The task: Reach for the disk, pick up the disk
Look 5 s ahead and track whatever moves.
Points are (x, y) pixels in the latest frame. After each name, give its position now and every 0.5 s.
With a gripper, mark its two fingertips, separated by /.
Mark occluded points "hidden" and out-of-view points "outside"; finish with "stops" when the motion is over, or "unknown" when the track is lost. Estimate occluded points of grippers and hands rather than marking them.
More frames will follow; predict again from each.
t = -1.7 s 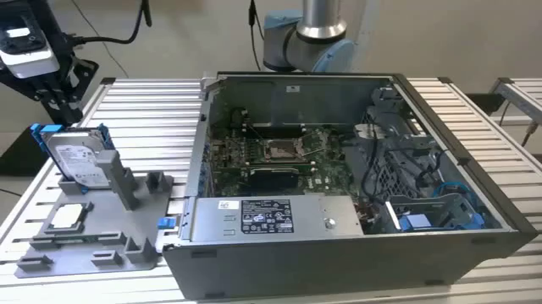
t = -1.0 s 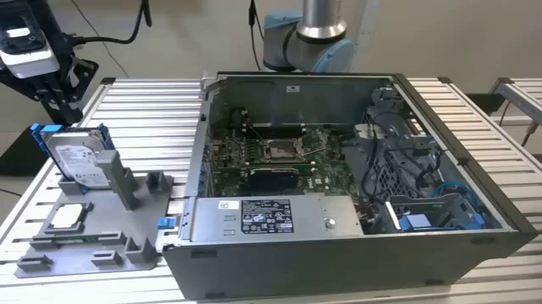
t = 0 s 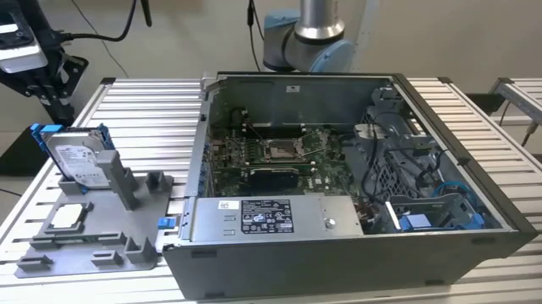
gripper: (71, 114)/(71, 114) (57, 114)/(57, 114) (48, 115)/(48, 115) stops

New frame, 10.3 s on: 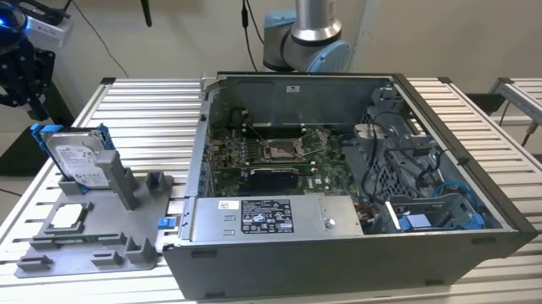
gripper: (44, 117)/(44, 117) (44, 117)/(44, 117) (44, 117)/(44, 117) (44, 117)/(44, 117) (44, 118)/(44, 118) (43, 118)/(43, 118) (43, 118)/(43, 118) (45, 119)/(45, 119) (48, 110)/(37, 124) (54, 99)/(31, 131) (58, 103)/(35, 135)

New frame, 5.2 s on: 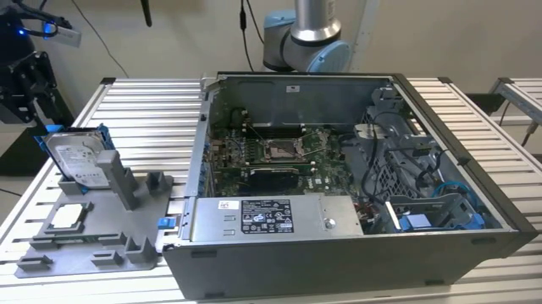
gripper: (59, 104)/(36, 136) (61, 109)/(39, 141) (64, 112)/(43, 144) (67, 116)/(46, 148) (69, 120)/(49, 152) (70, 124)/(51, 156) (72, 127)/(54, 159) (75, 131)/(56, 163) (77, 134)/(59, 167) (79, 137)/(61, 169) (74, 158)/(74, 158)

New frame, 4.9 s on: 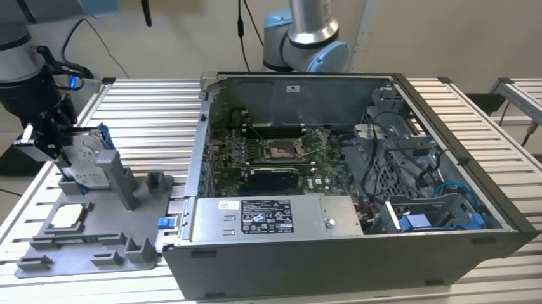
gripper: (77, 146)/(67, 165) (74, 157)/(74, 157) stops

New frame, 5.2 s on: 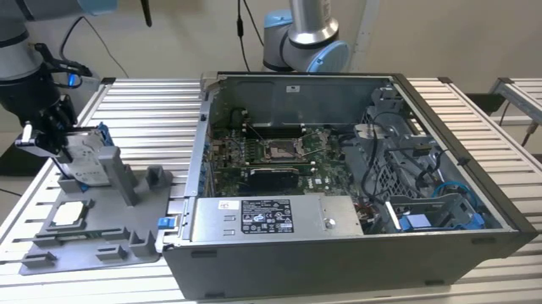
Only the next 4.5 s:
hard disk in blue caddy: (84, 155) (83, 154) (82, 153) (81, 151) (78, 146) (75, 140) (72, 135) (68, 128) (64, 119) (59, 111)
gripper: (73, 156)/(73, 156) (71, 154)/(71, 154) (71, 153)/(71, 153) (69, 150)/(69, 150) (65, 145)/(65, 145) (61, 139)/(61, 139) (57, 132)/(57, 132) (52, 124)/(52, 124) (46, 116)/(46, 116) (40, 107)/(40, 107)

